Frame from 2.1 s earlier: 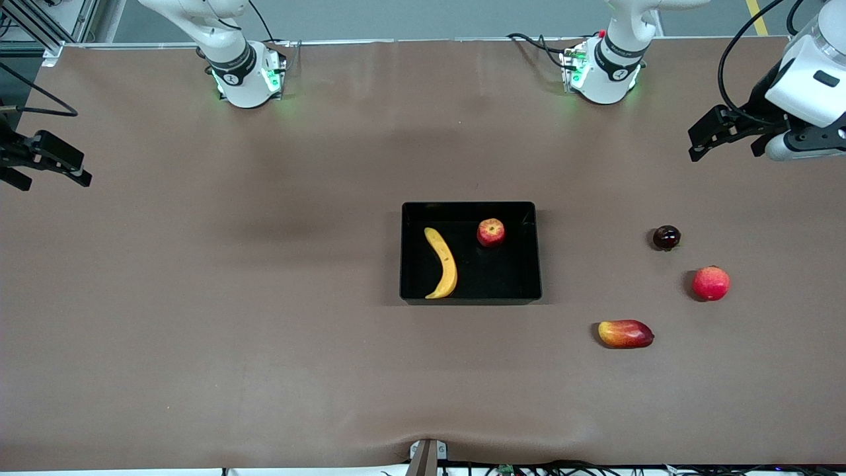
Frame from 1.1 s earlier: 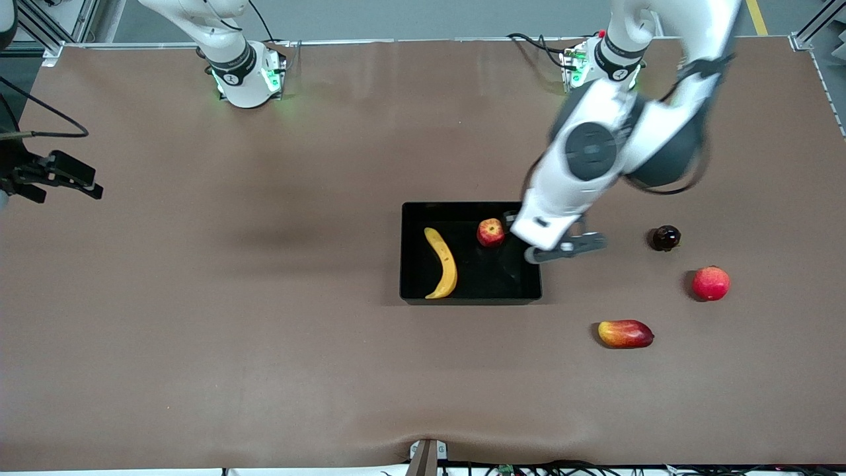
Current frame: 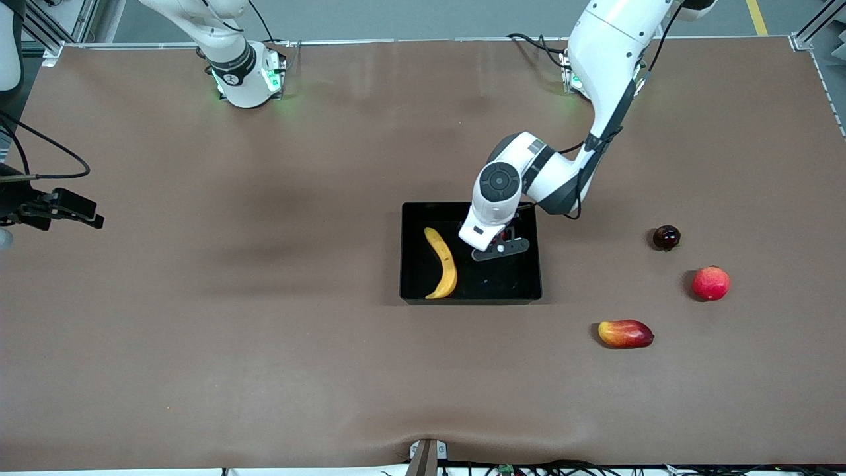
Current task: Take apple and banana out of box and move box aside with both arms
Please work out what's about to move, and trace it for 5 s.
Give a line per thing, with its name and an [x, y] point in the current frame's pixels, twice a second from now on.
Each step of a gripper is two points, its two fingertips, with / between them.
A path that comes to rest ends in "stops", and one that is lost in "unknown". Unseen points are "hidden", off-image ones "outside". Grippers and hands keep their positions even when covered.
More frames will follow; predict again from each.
red-yellow apple: hidden [496, 238] [550, 258] [619, 279] [659, 289] [666, 294] [680, 301] [694, 307] [691, 310] [689, 319] [688, 327]
robot's left gripper: [470, 236]/[502, 228] [474, 237]/[498, 232] [534, 254]/[563, 249] [618, 274]/[647, 271] [648, 285]/[675, 284] [649, 290]/[675, 289] [666, 296]/[693, 297] [682, 300]/[710, 303] [677, 303]/[706, 306] [678, 315]/[706, 317] [674, 323]/[702, 325]
robot's right gripper: [51, 225]/[100, 224] [45, 233]/[94, 231] [40, 241]/[89, 240] [45, 260]/[94, 260] [55, 263]/[102, 263] [76, 257]/[118, 260] [96, 256]/[137, 261] [108, 254]/[149, 261] stops

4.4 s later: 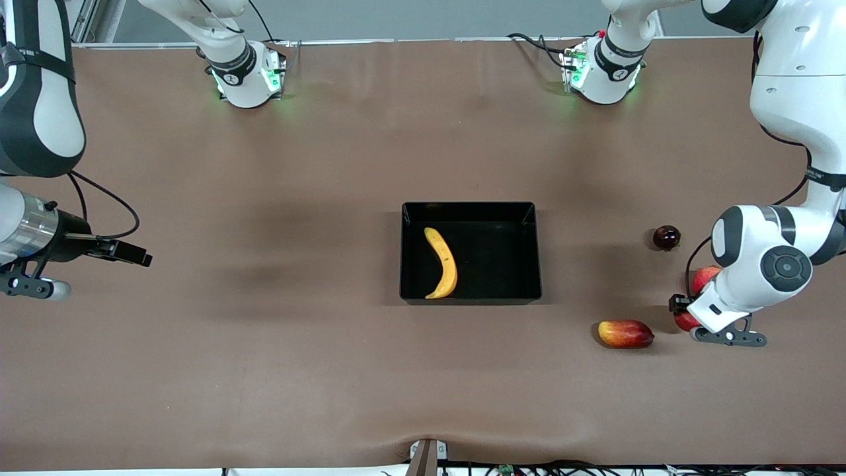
yellow banana: [443, 263] [443, 263] [443, 263] [443, 263] [443, 263] [443, 263] [443, 263] [443, 263] [442, 262] [445, 262] [491, 266]
robot's left gripper: [676, 312]/[704, 314] [674, 321]/[701, 323] [674, 327]/[706, 329] [688, 319]/[732, 320] [622, 291]/[667, 292] [492, 258]/[534, 257] [449, 264]/[486, 266] [434, 262]/[466, 264] [437, 267]/[451, 267] [445, 268]/[459, 268] [485, 272]/[501, 271]
robot's right gripper: [107, 254]/[148, 261] [106, 254]/[146, 261] [105, 254]/[146, 261] [105, 254]/[145, 262] [104, 254]/[145, 262] [104, 254]/[145, 262] [104, 254]/[145, 262] [104, 253]/[145, 261] [104, 253]/[145, 261] [110, 254]/[150, 263] [179, 245]/[217, 258]

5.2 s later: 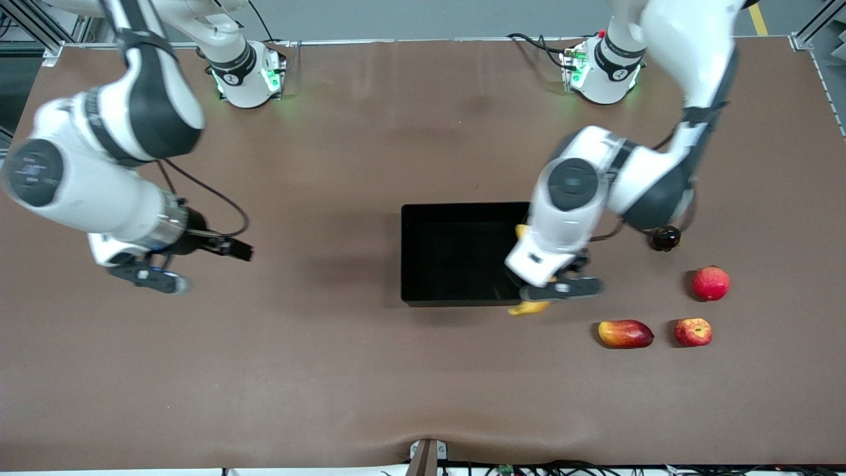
yellow banana: [533, 270] [625, 267] [658, 272] [649, 283] stops
black box: [471, 253] [471, 253] [471, 253] [470, 253] [452, 272] [402, 272] [302, 264] [218, 246] [184, 246] [186, 251] [188, 252]
robot's left gripper: [537, 277]/[554, 275] [633, 268]/[648, 262] [672, 276]/[684, 268] [647, 285]/[657, 277] [653, 297]/[679, 277] [664, 297]/[700, 276] [709, 287]/[753, 266] [737, 253]/[791, 237] [727, 209]/[779, 193] [716, 172]/[768, 160] [690, 163]/[744, 154]
robot's right gripper: [212, 244]/[251, 256] [317, 249]/[354, 262] [381, 260]/[415, 267] [395, 265]/[409, 267] [385, 273]/[387, 274] [327, 269]/[329, 270] [224, 263]/[226, 263] [141, 254]/[144, 254] [113, 258]/[115, 258] [122, 260]/[124, 260] [118, 259]/[130, 259]

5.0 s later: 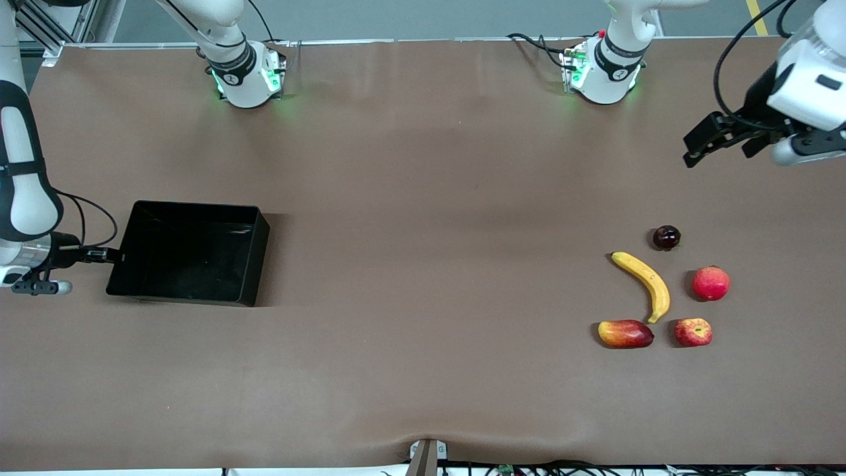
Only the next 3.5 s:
robot's left gripper: [688, 164]/[741, 155] [682, 168]/[735, 160] [688, 175]/[740, 165] [676, 175]/[728, 167] [669, 175]/[724, 169] [678, 168]/[734, 164] [685, 153]/[741, 148] [689, 152]/[746, 147]
robot's right gripper: [117, 259]/[130, 259] [59, 268]/[90, 260] [10, 259]/[44, 246] [30, 237]/[74, 231] [46, 203]/[100, 199] [70, 187]/[122, 183] [53, 183]/[109, 178] [42, 183]/[95, 176]

